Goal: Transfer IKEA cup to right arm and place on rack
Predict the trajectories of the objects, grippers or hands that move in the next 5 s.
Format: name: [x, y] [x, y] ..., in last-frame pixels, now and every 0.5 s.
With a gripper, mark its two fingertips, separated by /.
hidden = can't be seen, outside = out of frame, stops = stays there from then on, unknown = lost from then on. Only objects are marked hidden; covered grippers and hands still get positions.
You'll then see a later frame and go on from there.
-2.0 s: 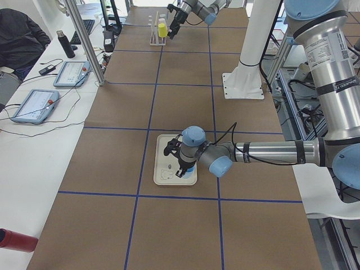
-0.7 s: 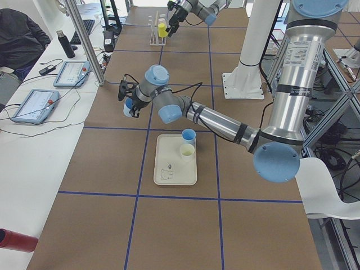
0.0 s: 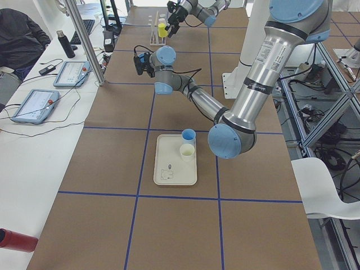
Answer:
light blue cup: [144, 61] [144, 50] [144, 41] [147, 39] [150, 36] [152, 35] [155, 35] [158, 34] [160, 33] stops
robot's left gripper: [146, 68]/[146, 67] [148, 54]/[148, 54] [150, 45]/[150, 44] [154, 39]/[154, 39] [156, 40]/[155, 40] [159, 38]/[158, 38] [161, 39]/[161, 38] [163, 38]/[162, 38] [165, 35]/[165, 35] stops
robot's right gripper: [166, 31]/[169, 38] [165, 30]/[168, 40] [163, 27]/[167, 38] [162, 26]/[165, 37] [161, 25]/[165, 37] [161, 26]/[165, 38] [160, 26]/[163, 37] [159, 25]/[162, 36] stops

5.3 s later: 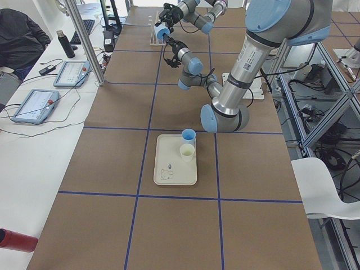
light blue cup: [161, 32] [154, 27] [146, 22] [144, 16] [147, 8] [147, 6] [146, 6] [145, 7] [146, 10] [147, 13] [148, 16]
robot's left gripper: [170, 38]/[164, 34] [172, 41]/[163, 35] [170, 43]/[164, 33] [164, 50]/[161, 36] [161, 57]/[158, 43] stops
robot's right gripper: [156, 27]/[160, 36] [153, 26]/[156, 34] [143, 23]/[146, 27] [137, 14]/[141, 14] [144, 10]/[146, 5] [145, 8]/[146, 4] [142, 9]/[143, 5] [142, 10]/[143, 6] [144, 12]/[145, 8] [146, 15]/[147, 10] [147, 16]/[147, 11]

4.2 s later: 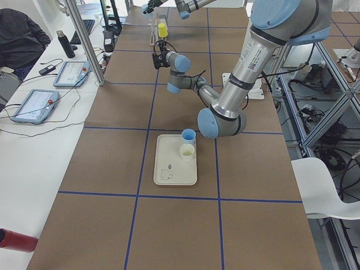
light blue cup: [147, 11] [148, 14] [148, 17] [149, 20] stops
robot's left gripper: [161, 59]/[158, 45] [161, 59]/[159, 45] [161, 59]/[159, 44] [161, 58]/[159, 44] [159, 56]/[156, 41] [156, 71]/[155, 55] [150, 100]/[153, 84] [150, 125]/[155, 109] [153, 148]/[160, 133] [160, 163]/[167, 149] [175, 164]/[182, 150]
robot's right gripper: [145, 14]/[145, 9] [146, 15]/[147, 11] [147, 16]/[148, 10] [148, 16]/[149, 10] [148, 15]/[148, 9] [147, 7]/[147, 3] [148, 7]/[149, 6] [149, 14]/[153, 18] [150, 16]/[154, 21] stops

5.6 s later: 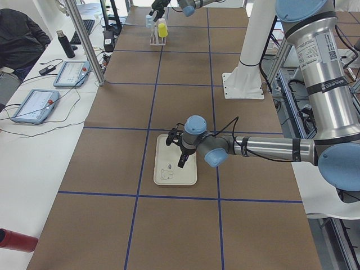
pale yellow cup: hidden [187, 152] [187, 152] [187, 152] [187, 152] [173, 146] [154, 139] [139, 123] [132, 86] [139, 66] [148, 49]
robot's left gripper: [180, 164]/[187, 150] [180, 164]/[185, 152] [180, 163]/[186, 152] [181, 162]/[186, 153] [182, 160]/[185, 155] [182, 158]/[183, 157] [162, 157]/[162, 157] [136, 129]/[136, 129] [132, 90]/[132, 90] [142, 68]/[142, 67] [153, 54]/[152, 54]

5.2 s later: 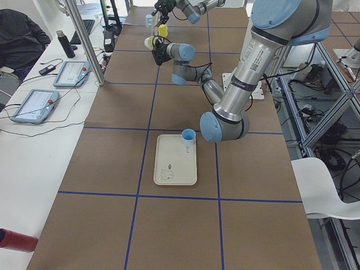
pale yellow cup: [151, 43] [153, 37] [154, 35] [150, 38] [147, 42] [145, 44] [147, 43] [150, 41] [152, 39] [154, 39] [155, 38]
robot's left gripper: [155, 49]/[155, 49] [160, 40]/[160, 40] [159, 40]/[159, 39] [158, 40]/[158, 40] [151, 46]/[151, 46] [148, 51]/[148, 51] [150, 51]/[149, 50] [154, 47]/[154, 46] [156, 45]/[156, 45] [159, 45]/[158, 45] [159, 44]/[159, 44]
robot's right gripper: [153, 17]/[157, 27] [154, 17]/[158, 29] [155, 19]/[159, 31] [156, 24]/[160, 35] [153, 28]/[158, 39] [151, 31]/[156, 42] stops

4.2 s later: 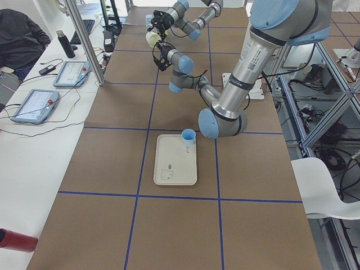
pale yellow cup: [153, 39] [154, 39] [156, 38] [155, 37] [154, 36] [153, 34] [148, 28] [140, 19] [139, 12] [140, 8] [143, 12]
robot's left gripper: [157, 45]/[157, 44] [159, 45]/[159, 44] [160, 44]/[159, 44] [160, 44]/[160, 43] [162, 43]/[159, 40] [164, 46]/[157, 36] [163, 46]/[156, 35] [159, 44]/[152, 32] [155, 52]/[149, 39] [154, 59]/[150, 45] [156, 59]/[154, 43]
robot's right gripper: [149, 32]/[154, 43] [149, 32]/[154, 43] [149, 32]/[154, 43] [149, 32]/[154, 43] [148, 34]/[152, 42] [147, 32]/[151, 41] [139, 24]/[143, 32] [133, 13]/[136, 18] [131, 6]/[134, 7] [138, 9]/[140, 6] [140, 13]/[142, 9]

